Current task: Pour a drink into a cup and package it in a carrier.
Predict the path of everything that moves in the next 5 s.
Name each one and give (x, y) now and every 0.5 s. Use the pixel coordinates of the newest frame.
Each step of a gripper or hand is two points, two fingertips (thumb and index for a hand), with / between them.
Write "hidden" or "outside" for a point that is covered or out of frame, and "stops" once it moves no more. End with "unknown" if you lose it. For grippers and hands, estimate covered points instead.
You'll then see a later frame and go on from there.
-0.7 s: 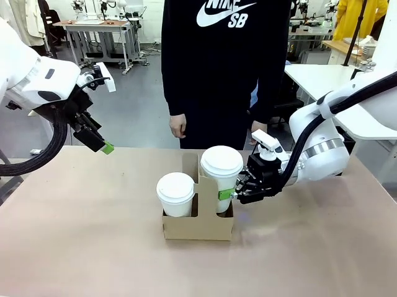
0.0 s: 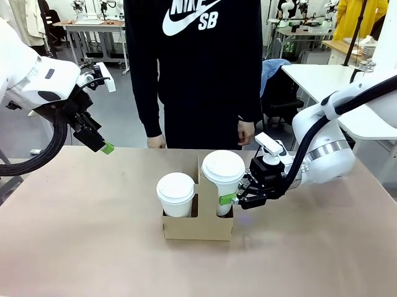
white lidded paper cup: (223, 183) (222, 186) (220, 191) (220, 195) (217, 200) stops
hand on the left: (164, 149)/(160, 153) (162, 150)/(158, 154) (172, 149)/(168, 153) (180, 148)/(175, 151) (181, 148)/(177, 151) (182, 148)/(177, 151) (182, 148)/(177, 151) (180, 148)/(176, 151) (179, 148)/(175, 151) (204, 118)/(200, 123) (207, 175)/(191, 186)
hand on the right: (240, 141)/(241, 145) (240, 146)/(244, 149) (246, 148)/(250, 151) (253, 148)/(257, 151) (254, 149)/(258, 153) (255, 150)/(259, 153) (254, 150)/(259, 153) (253, 150)/(258, 153) (252, 150)/(257, 153) (254, 149)/(258, 152) (259, 144)/(257, 147)
robot's right gripper: (205, 181)/(217, 200) (205, 182)/(216, 200) (205, 194)/(215, 209) (206, 193)/(218, 211) (216, 189)/(228, 209) (243, 176)/(252, 195) (299, 166)/(295, 180) (302, 164)/(296, 176) stops

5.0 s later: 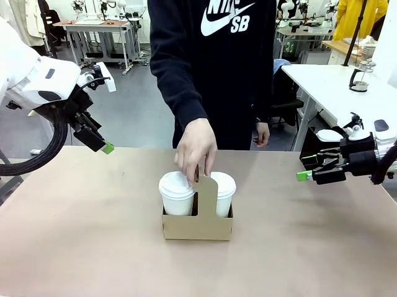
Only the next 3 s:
white lidded paper cup: (218, 200) (233, 154) hidden (350, 79) hidden hidden hidden
white lidded paper cup: (178, 200) (203, 157) (266, 111) (319, 84) (356, 80) (366, 79) (366, 79)
brown cardboard cup carrier: (197, 203) (217, 161) (267, 116) (327, 86) (363, 81) (371, 80) (371, 80)
hand on the left: (207, 175)/(191, 186) (232, 132)/(222, 135) (283, 81)/(277, 84) (341, 59)/(337, 63) (380, 59)/(374, 63) (369, 76)/(363, 82) (337, 101)/(331, 109)

